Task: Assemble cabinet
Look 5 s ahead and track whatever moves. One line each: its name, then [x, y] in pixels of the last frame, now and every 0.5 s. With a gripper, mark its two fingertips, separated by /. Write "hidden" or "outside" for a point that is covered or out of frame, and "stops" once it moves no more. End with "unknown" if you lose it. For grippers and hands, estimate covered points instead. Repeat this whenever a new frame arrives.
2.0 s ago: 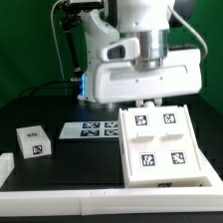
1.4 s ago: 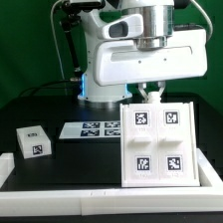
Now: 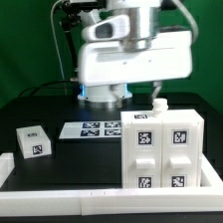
white rectangular cabinet top: [34, 141] [34, 141] [34, 141] [34, 141] [34, 141] [39, 135] [51, 119] [63, 104] [89, 90] [117, 78] [134, 81]
robot gripper: [121, 108]/[153, 105] [86, 114]/[124, 109] [51, 119]/[95, 112] [23, 127]/[69, 120] [13, 139]/[57, 131] [20, 139]/[60, 132] [33, 124]/[69, 117] [47, 108]/[78, 103] [71, 95]/[105, 91] [97, 82]/[136, 79] [114, 86]/[152, 81]

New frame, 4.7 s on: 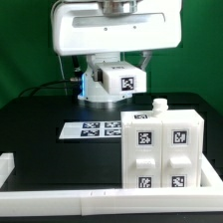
white cabinet body with doors: [162, 152] [162, 152] [162, 152] [162, 152] [165, 151] [165, 151] [165, 151] [166, 151] stops
white rectangular cabinet top: [120, 77] [144, 83] [160, 89] [164, 93] [169, 97] [164, 83] [164, 89] [167, 95] [168, 99] [168, 102] [168, 102]
robot gripper: [100, 81]/[138, 78] [123, 88]/[162, 84] [138, 95]/[177, 90] [142, 99]/[181, 94] [147, 104]/[186, 98] [143, 93]/[182, 88] [144, 99]/[183, 93] [146, 106]/[185, 100] [147, 110]/[185, 102] [147, 112]/[185, 104] [147, 112]/[185, 104]

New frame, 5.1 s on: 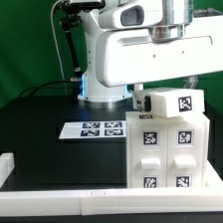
white cabinet body with doors: [167, 152] [168, 152] [168, 151] [169, 150] [172, 149] [175, 148] [175, 147] [166, 151] stops
white rectangular cabinet top: [168, 102] [168, 102] [165, 101] [167, 101] [173, 100] [178, 98] [179, 99] [165, 102] stops
robot gripper: [147, 112]/[185, 104] [145, 110]/[189, 106] [144, 107]/[187, 109] [151, 105]/[183, 110] [163, 103]/[181, 111] [175, 102]/[178, 109] [184, 100]/[176, 110] [187, 87]/[178, 97] [179, 84]/[190, 90] [164, 84]/[206, 81] [154, 87]/[209, 77]

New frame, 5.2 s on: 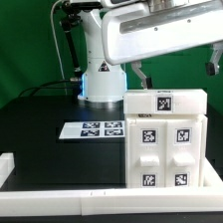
white cabinet body with doors: [166, 151] [166, 151] [166, 151] [166, 151] [166, 151] [166, 150] [166, 150] [167, 150] [169, 149] stops
robot gripper: [149, 89]/[210, 75] [154, 90]/[197, 79] [159, 92]/[184, 83] [162, 97]/[176, 89] [164, 103]/[169, 97] [161, 106]/[170, 101] [152, 106]/[181, 100] [150, 105]/[184, 100] [146, 103]/[189, 98] [147, 101]/[188, 99] [153, 99]/[184, 101]

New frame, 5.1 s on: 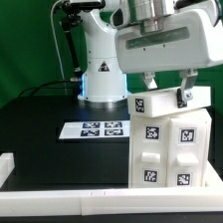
robot gripper: [154, 99]/[183, 101] [162, 98]/[178, 104] [169, 98]/[173, 106] [174, 86]/[176, 95] [168, 83]/[192, 86] [158, 86]/[208, 83] [154, 90]/[210, 81] [157, 93]/[203, 80] [163, 98]/[189, 84] [164, 108]/[181, 94] [163, 112]/[179, 100]

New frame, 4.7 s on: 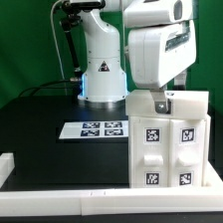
white cabinet body with doors: [169, 150] [169, 149] [169, 148] [169, 148] [168, 148] [165, 148] [164, 147] [164, 146] [167, 145] [170, 145] [171, 146]
white rectangular cabinet top: [167, 104] [169, 104] [171, 104] [169, 104] [167, 103] [165, 103] [165, 102] [167, 102] [168, 100] [171, 100] [171, 101]
robot gripper: [164, 113]/[179, 100] [163, 112]/[179, 100] [153, 111]/[187, 100] [149, 108]/[189, 101] [147, 105]/[186, 103] [149, 102]/[178, 104] [155, 100]/[170, 105] [165, 99]/[163, 106] [172, 96]/[159, 105] [176, 93]/[163, 102] [178, 86]/[165, 95]

